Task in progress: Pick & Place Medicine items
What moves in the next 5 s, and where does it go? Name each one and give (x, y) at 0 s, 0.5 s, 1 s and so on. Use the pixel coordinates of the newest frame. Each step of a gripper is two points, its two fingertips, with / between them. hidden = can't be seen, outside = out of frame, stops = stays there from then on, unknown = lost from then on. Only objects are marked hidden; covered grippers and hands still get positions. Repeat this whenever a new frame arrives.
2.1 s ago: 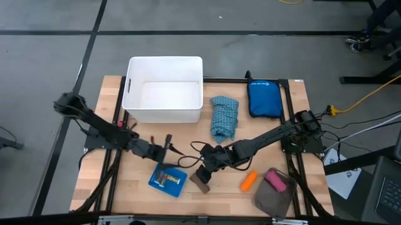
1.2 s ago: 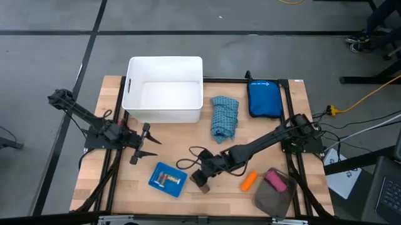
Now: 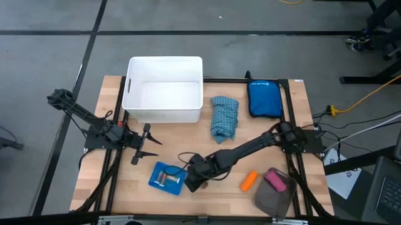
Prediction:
brown bandage roll: (200, 179) hidden hidden hidden hidden hidden hidden (270, 191) stops
right gripper: (203, 176)/(197, 181) (241, 168)/(236, 174) (269, 188)/(263, 191) (271, 189)/(265, 192) (273, 189)/(266, 193) (274, 187)/(265, 191) (263, 180)/(256, 186) (246, 170)/(241, 178) (242, 170)/(244, 179) (244, 175)/(253, 182) (246, 177)/(255, 183)

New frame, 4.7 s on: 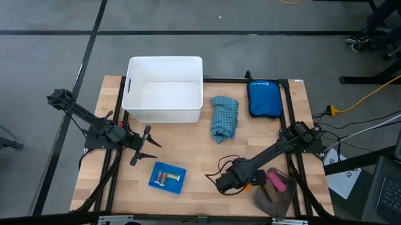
orange bandage roll: (249, 181) (250, 181) (244, 177) hidden hidden (222, 162) (222, 162) (223, 162) (225, 162) hidden hidden
right gripper: (244, 176)/(255, 183) (247, 178)/(254, 183) (241, 174)/(248, 179) (233, 168)/(240, 172) (224, 161)/(231, 166) (219, 158)/(226, 163) (219, 159)/(226, 166) (220, 158)/(226, 166) (227, 160)/(229, 166) (243, 167)/(242, 174) (262, 187)/(257, 192)

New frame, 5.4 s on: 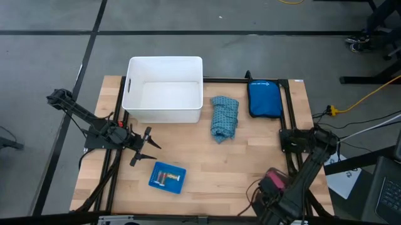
teal patterned cloth: (224, 119) (224, 119) (224, 119) (224, 119) (224, 119) (224, 119) (224, 119) (224, 119) (224, 119) (225, 119) (216, 141)
right gripper: (273, 198)/(265, 201) (270, 199)/(263, 201) (268, 198)/(260, 200) (267, 197)/(258, 199) (262, 191)/(252, 195) (257, 184)/(247, 189) (246, 167)/(237, 176) (229, 137)/(229, 149) (220, 118)/(227, 129) (223, 121)/(224, 128) (217, 141)/(217, 147)

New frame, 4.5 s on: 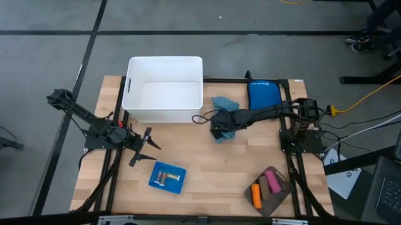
teal patterned cloth: (225, 119) (216, 141) (212, 159) (220, 163) (221, 161) (220, 161) (218, 159) (216, 160) (216, 160) (216, 160) (212, 156)
right gripper: (223, 121)/(224, 128) (217, 141)/(217, 147) (214, 158)/(214, 163) (221, 159)/(220, 166) (224, 151)/(221, 161) (223, 143)/(219, 151) (219, 141)/(216, 147) (214, 141)/(211, 146) (218, 138)/(215, 143) (229, 158)/(226, 163) (225, 160)/(222, 165)

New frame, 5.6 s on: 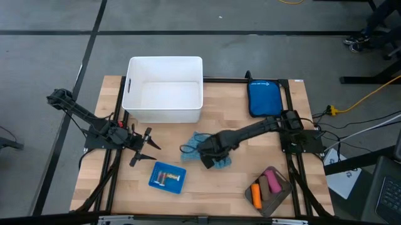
teal patterned cloth: (206, 151) (195, 145) (190, 145) stops
left gripper: (162, 149)/(157, 159) (162, 146)/(159, 156) (163, 140)/(161, 150) (164, 139)/(162, 149) (165, 138)/(163, 147) (167, 138)/(166, 144) (169, 138)/(168, 142) (170, 138)/(169, 141) (173, 142)/(171, 145) (175, 143)/(173, 146) (177, 143)/(176, 146)
right gripper: (214, 155)/(211, 159) (203, 149)/(201, 154) (198, 151)/(196, 157) (197, 151)/(194, 159) (200, 151)/(197, 160) (208, 154)/(204, 161) (216, 156)/(210, 163) (220, 156)/(213, 164) (215, 157)/(209, 165) (203, 150)/(197, 158) (200, 147)/(194, 156)

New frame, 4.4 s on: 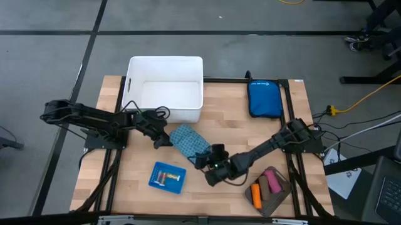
teal patterned cloth: (191, 144) (191, 144) (191, 143) (190, 143) (189, 143) (189, 143) (186, 140) (180, 134) (167, 99) (169, 78) (171, 78)
left gripper: (175, 142)/(173, 146) (177, 143)/(175, 146) (179, 143)/(178, 146) (181, 144)/(180, 146) (184, 146)/(182, 147) (189, 146)/(187, 147) (188, 145)/(186, 147) (181, 142)/(179, 143) (170, 112)/(168, 114) (170, 92)/(168, 95) (170, 90)/(168, 92)
right gripper: (204, 150)/(198, 159) (200, 148)/(195, 156) (197, 145)/(191, 154) (193, 146)/(189, 152) (191, 146)/(188, 150) (191, 145)/(188, 149) (188, 143)/(186, 147) (183, 138)/(180, 142) (173, 104)/(171, 109) (173, 82)/(172, 86) (174, 81)/(173, 85)

